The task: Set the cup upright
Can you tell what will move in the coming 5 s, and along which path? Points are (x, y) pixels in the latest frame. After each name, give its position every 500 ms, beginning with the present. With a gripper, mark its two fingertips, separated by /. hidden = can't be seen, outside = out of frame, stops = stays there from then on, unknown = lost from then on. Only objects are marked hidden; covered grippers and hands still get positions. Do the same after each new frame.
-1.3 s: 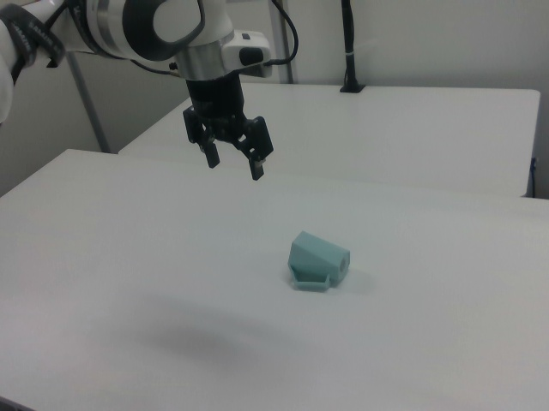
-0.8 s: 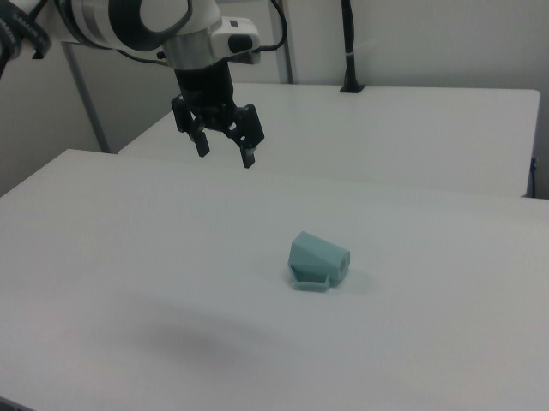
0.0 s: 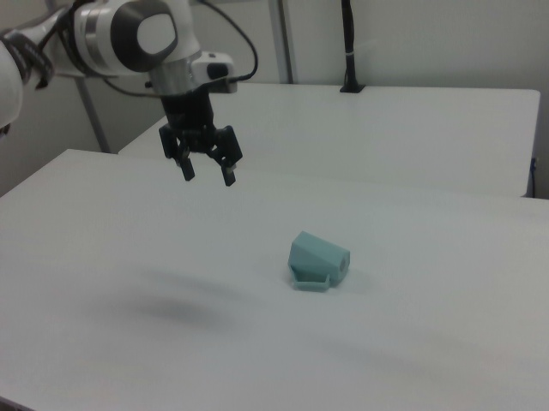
teal hexagonal cup: (317, 260) (317, 260) (317, 260) (317, 260) (317, 260) (317, 260) (318, 260) (317, 258) (300, 233) (250, 226) (209, 223)
gripper: (230, 182)/(193, 177) (247, 190)/(223, 199) (272, 205)/(255, 226) (293, 219)/(277, 242) (310, 226)/(296, 246) (318, 232)/(306, 248) (319, 242)/(314, 251) (320, 242)/(318, 245) (313, 218)/(312, 219) (272, 212)/(269, 211) (224, 226)/(221, 223)

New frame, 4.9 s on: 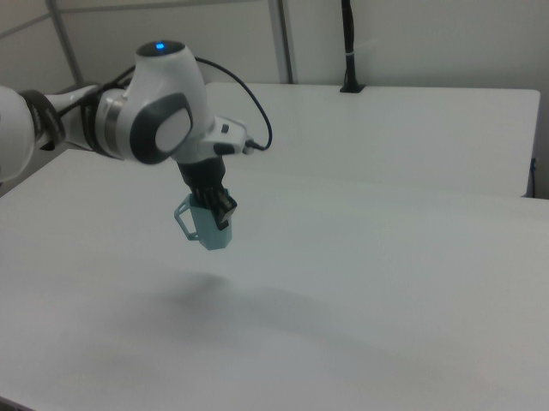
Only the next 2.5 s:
teal hexagonal cup: (208, 220) (214, 237) (218, 249) (221, 258) stops
gripper: (225, 225)/(223, 223) (229, 246)/(227, 244) (233, 263)/(231, 261) (241, 266)/(233, 258) (240, 244)/(217, 221) (234, 196)/(203, 181)

